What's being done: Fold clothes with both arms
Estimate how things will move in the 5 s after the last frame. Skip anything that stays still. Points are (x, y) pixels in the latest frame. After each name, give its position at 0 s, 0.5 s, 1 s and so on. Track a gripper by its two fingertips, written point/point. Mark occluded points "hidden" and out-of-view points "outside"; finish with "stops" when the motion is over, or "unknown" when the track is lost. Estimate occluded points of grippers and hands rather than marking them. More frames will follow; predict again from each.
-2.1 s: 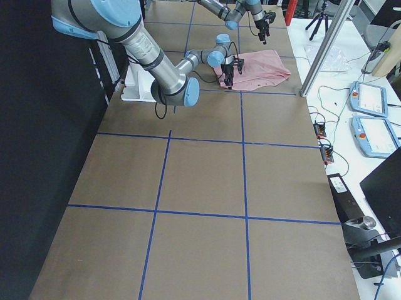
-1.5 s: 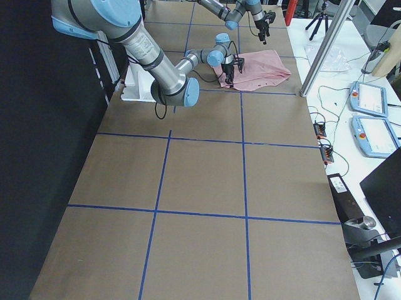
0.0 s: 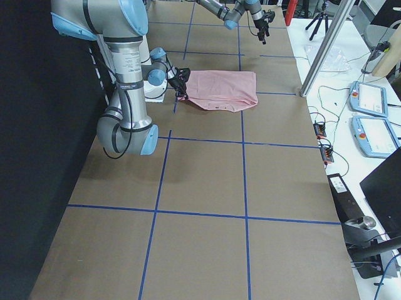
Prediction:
robot's left gripper: (268, 38)/(264, 45) (267, 38)/(264, 46) (267, 38)/(264, 46) (267, 38)/(264, 46) (267, 38)/(264, 46) (267, 38)/(264, 46) (267, 38)/(264, 46) (267, 38)/(264, 46) (267, 39)/(263, 45) (248, 42)/(246, 47) (206, 52)/(206, 56)
robot's right gripper: (188, 99)/(188, 99) (187, 93)/(186, 99) (186, 89)/(187, 97) (181, 95)/(182, 98) (177, 96)/(178, 99) (178, 97)/(178, 97) (179, 99)/(180, 99) (174, 102)/(174, 103) (177, 90)/(177, 98) (184, 79)/(184, 91) (186, 78)/(186, 91)

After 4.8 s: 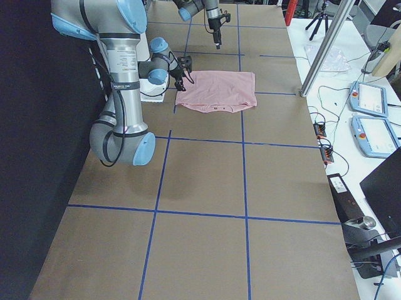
robot's left gripper: (221, 47)/(219, 51) (191, 61)/(192, 65) (182, 69)/(183, 72) (181, 70)/(182, 74) (181, 72)/(182, 75) stops
robot's right gripper: (185, 78)/(185, 91) (188, 78)/(188, 91) (190, 78)/(189, 91) (191, 78)/(190, 91) (191, 78)/(190, 92) (191, 78)/(190, 92) (191, 79)/(190, 93) (193, 90)/(190, 100) (194, 96)/(190, 103) (190, 94)/(186, 102) (186, 95)/(182, 102)

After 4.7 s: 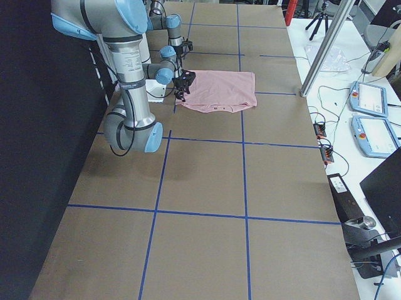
pink shirt: (217, 90) (217, 90) (217, 90) (217, 90) (217, 90) (217, 90) (217, 89) (211, 89) (205, 89) (204, 89) (207, 91)
robot's left gripper: (181, 74)/(181, 74) (181, 74)/(181, 74) (181, 74)/(181, 74) (181, 74)/(181, 74) (181, 74)/(181, 74) (181, 74)/(181, 74) (181, 72)/(181, 72) (176, 53)/(176, 53) (178, 43)/(178, 43) (191, 50)/(191, 50) (205, 54)/(205, 54)
robot's right gripper: (189, 95)/(184, 102) (185, 96)/(181, 103) (184, 97)/(180, 104) (184, 98)/(180, 104) (183, 101)/(181, 103) (183, 101)/(183, 101) (184, 98)/(184, 99) (180, 81)/(180, 82) (176, 74)/(176, 74) (189, 80)/(189, 80) (207, 87)/(206, 87)

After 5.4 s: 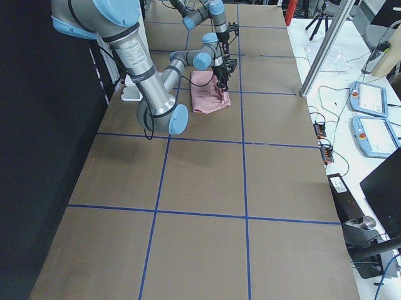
robot's left gripper: (227, 58)/(227, 59) (244, 49)/(243, 55) (241, 43)/(239, 50) (237, 34)/(232, 41) (238, 14)/(232, 21) (236, 7)/(231, 14) outside/(227, 3) outside/(222, 1) stops
robot's right gripper: (226, 91)/(226, 91) (252, 96)/(251, 103) (253, 95)/(252, 106) (243, 109)/(246, 121) (235, 151)/(241, 167) (215, 185)/(216, 205) (211, 194)/(211, 216) (209, 196)/(208, 218) stops

